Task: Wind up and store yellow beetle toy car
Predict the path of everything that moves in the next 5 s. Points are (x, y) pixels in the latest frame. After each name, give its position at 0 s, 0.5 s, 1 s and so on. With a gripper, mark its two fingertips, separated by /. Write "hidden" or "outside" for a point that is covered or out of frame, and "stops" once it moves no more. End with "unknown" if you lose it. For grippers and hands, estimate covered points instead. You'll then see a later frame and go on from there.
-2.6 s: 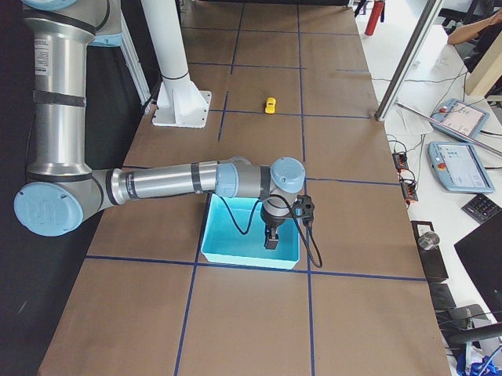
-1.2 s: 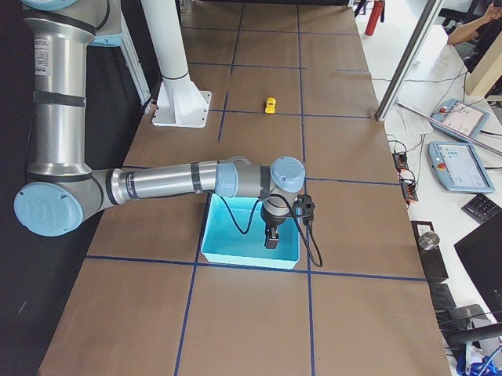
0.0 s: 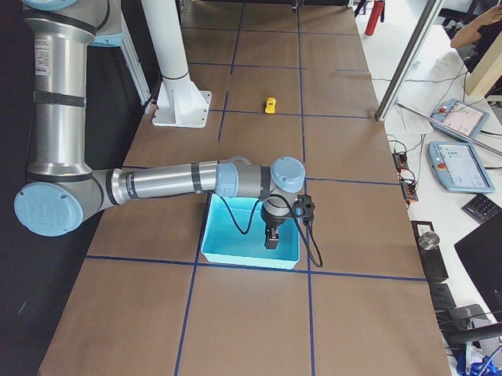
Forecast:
robot's left gripper: (295, 16)/(290, 21) (302, 34)/(293, 38) (298, 58)/(285, 59) (288, 75)/(272, 73) (280, 84)/(262, 82) (279, 91)/(261, 89) (281, 99)/(263, 97) (278, 106)/(261, 104) (278, 109)/(262, 107) (278, 111)/(262, 110) (276, 113)/(260, 111)

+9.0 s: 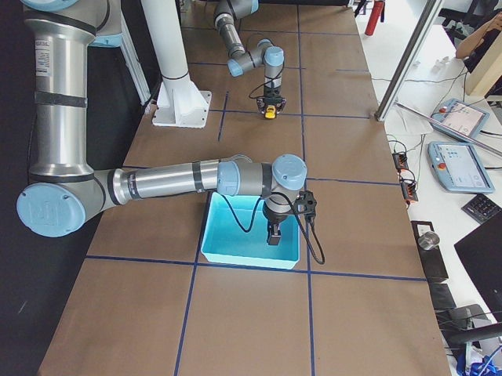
yellow beetle toy car: (271, 111) (270, 110) (269, 109) (269, 108) (268, 106) (268, 104) (268, 102) (267, 100) (267, 99) (267, 97) (266, 106)
robot's left gripper: (274, 120)/(264, 120) (273, 119)/(264, 119) (272, 118)/(263, 118) (272, 117)/(263, 117) (271, 115)/(262, 115) (270, 112)/(261, 112) (270, 111)/(261, 111) (270, 109)/(261, 109) stops
robot's right gripper: (269, 215)/(270, 240) (270, 214)/(271, 240) (274, 210)/(276, 236) (271, 224)/(271, 250) (271, 233)/(271, 258) stops

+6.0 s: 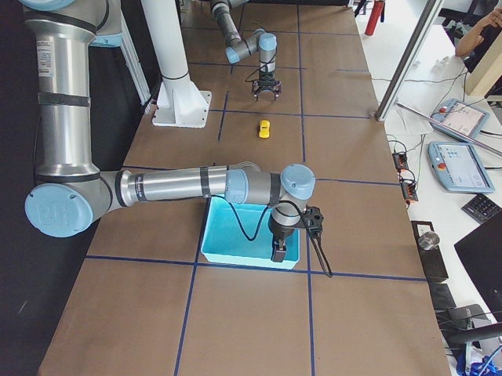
yellow beetle toy car: (264, 128) hidden hidden hidden (264, 192) stops
robot's left gripper: (272, 104)/(256, 104) (272, 104)/(256, 104) (273, 104)/(257, 104) (280, 93)/(264, 94) (293, 68)/(278, 71) (299, 44)/(287, 48) (301, 26)/(292, 32) (289, 12)/(283, 17) (280, 3)/(279, 9) stops
robot's right gripper: (273, 233)/(274, 259) (274, 231)/(275, 257) (274, 230)/(276, 256) (276, 225)/(278, 250) (283, 214)/(287, 238) (281, 186)/(291, 206) (270, 171)/(287, 186) (262, 173)/(283, 182) (253, 178)/(275, 181) (251, 183)/(272, 184) (248, 187)/(269, 188)

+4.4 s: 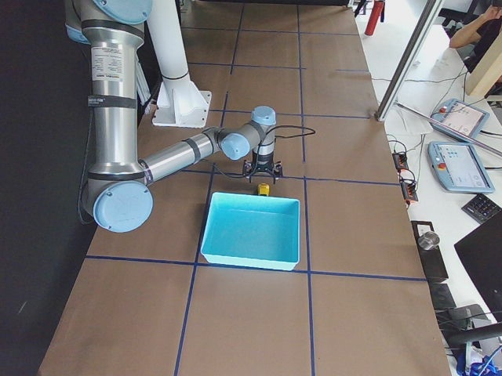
yellow beetle toy car: (264, 192) (264, 192) (264, 192) (264, 192) (263, 192) (262, 191) (261, 187) (261, 180) (260, 193) (258, 211) (256, 228)
robot's right gripper: (251, 182)/(273, 183) (248, 187)/(269, 187) (249, 190)/(270, 190) (250, 193)/(271, 193) (248, 194)/(269, 195) (249, 194)/(269, 194) (255, 193)/(266, 192) (256, 178)/(267, 178) (252, 189)/(264, 190) (248, 214)/(260, 215) (250, 228)/(262, 229)

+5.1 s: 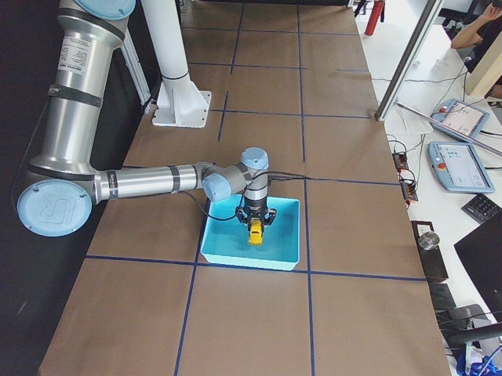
robot's right gripper: (250, 229)/(262, 230) (249, 229)/(260, 230) (249, 228)/(261, 229) (246, 223)/(265, 225) (247, 216)/(271, 221) (243, 229)/(264, 247) (242, 233)/(245, 261) (252, 240)/(242, 267) (253, 246)/(242, 273) (252, 243)/(246, 271) (250, 246)/(246, 274)

